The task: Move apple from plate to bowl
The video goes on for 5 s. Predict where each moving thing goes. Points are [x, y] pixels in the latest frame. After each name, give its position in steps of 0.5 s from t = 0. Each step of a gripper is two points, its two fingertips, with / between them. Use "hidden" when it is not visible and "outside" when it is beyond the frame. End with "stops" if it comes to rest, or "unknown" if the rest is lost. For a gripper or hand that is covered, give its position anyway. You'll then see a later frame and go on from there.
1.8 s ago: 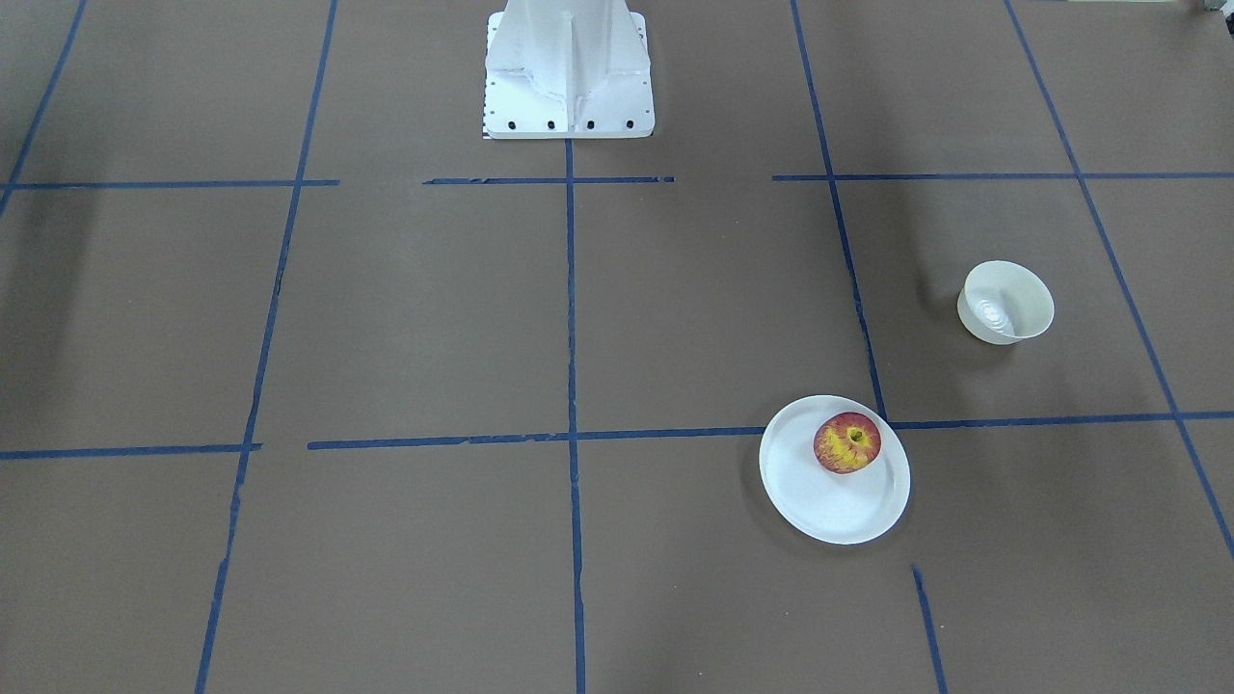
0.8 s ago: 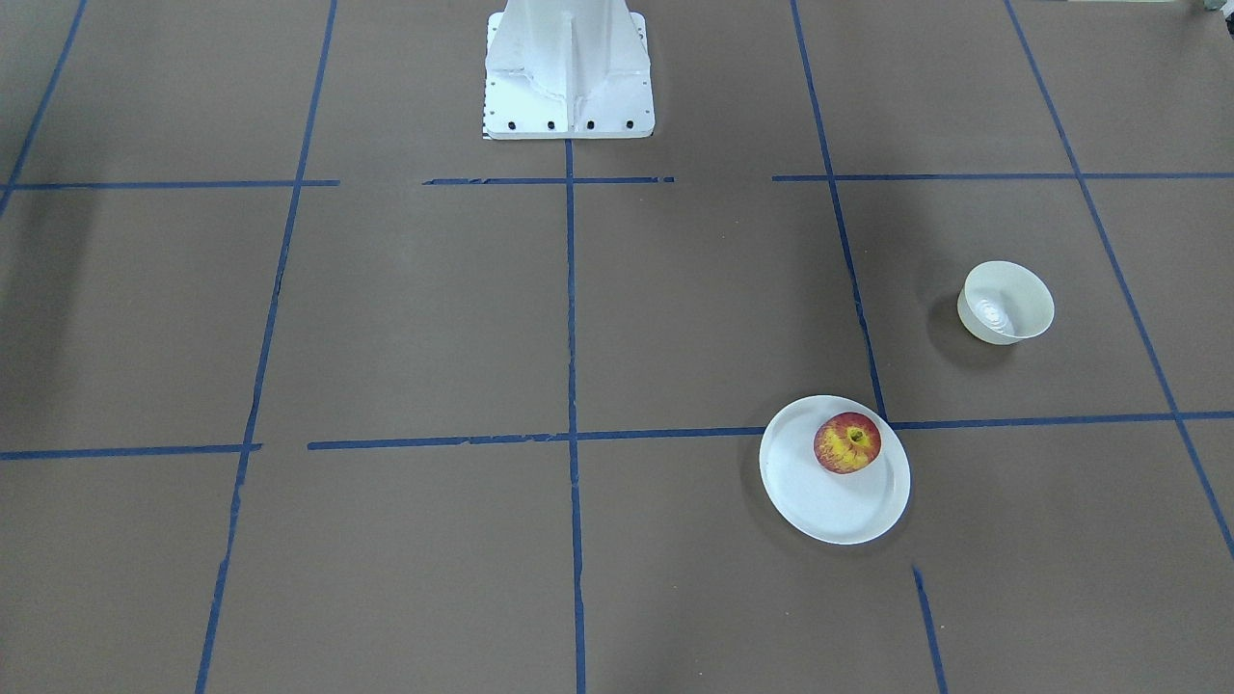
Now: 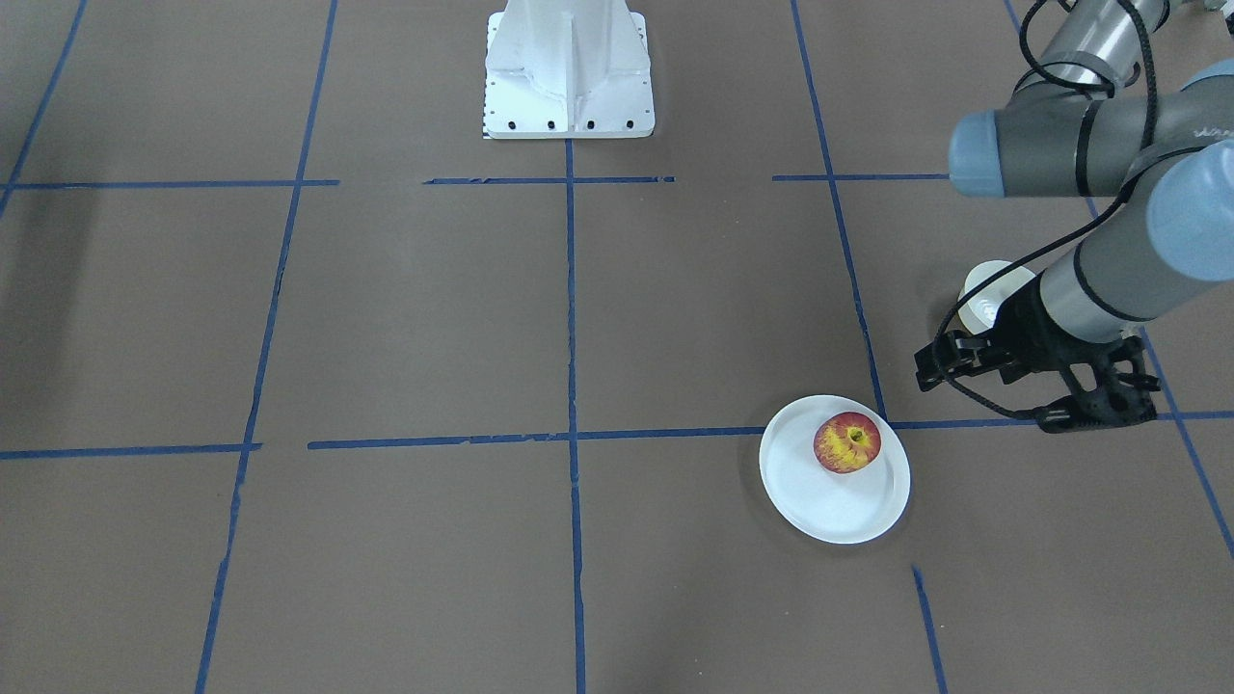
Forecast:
red-yellow apple: [846, 441] [846, 441] [846, 441] [849, 443] [858, 447] [887, 429] [953, 371] [1019, 314] [1030, 287] [1011, 282] [1008, 286]
robot's left gripper: [1000, 378]/[924, 383] [925, 424]/[854, 433] [895, 438]/[827, 446] [876, 441]/[810, 448] [870, 445]/[807, 450] [899, 446]/[848, 450] [967, 364]/[910, 365] [1044, 313]/[992, 313] [1058, 292]/[1009, 291] [1022, 287]/[976, 287] [1020, 290]/[974, 289]

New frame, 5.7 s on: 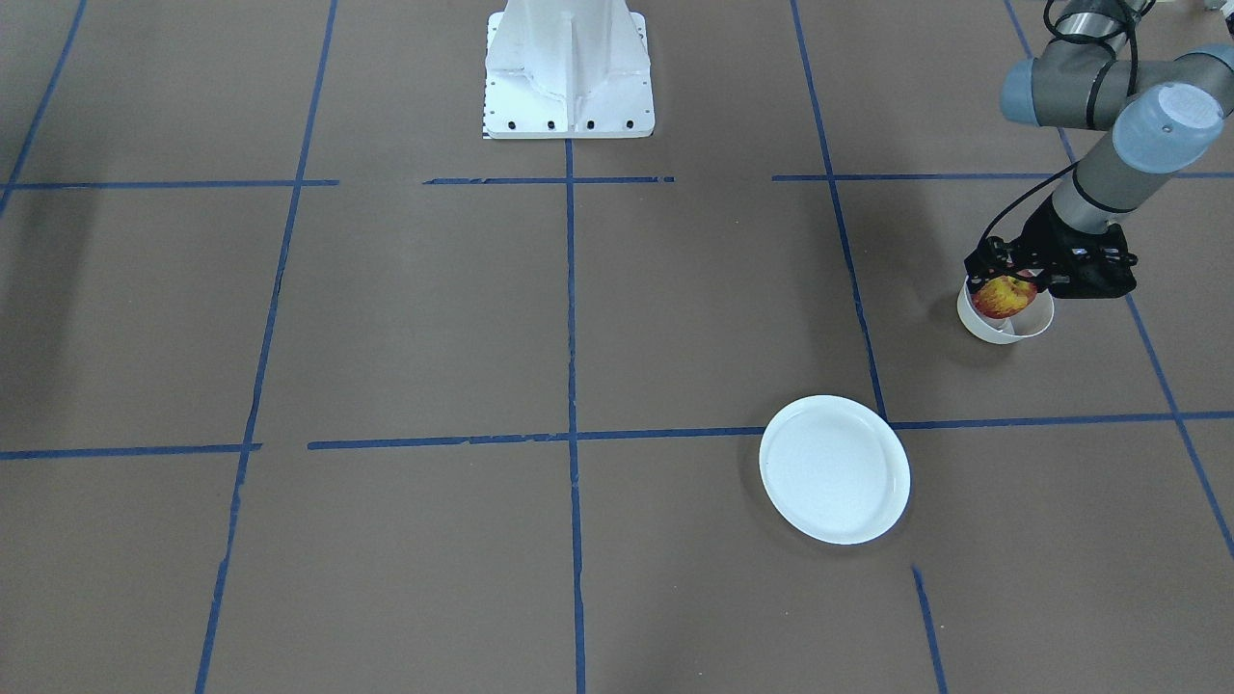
robot's left gripper: [1030, 291]/[969, 291] [1036, 274]/[973, 271] [1146, 276]/[1063, 266] outside/[1222, 270] outside outside outside outside outside outside outside

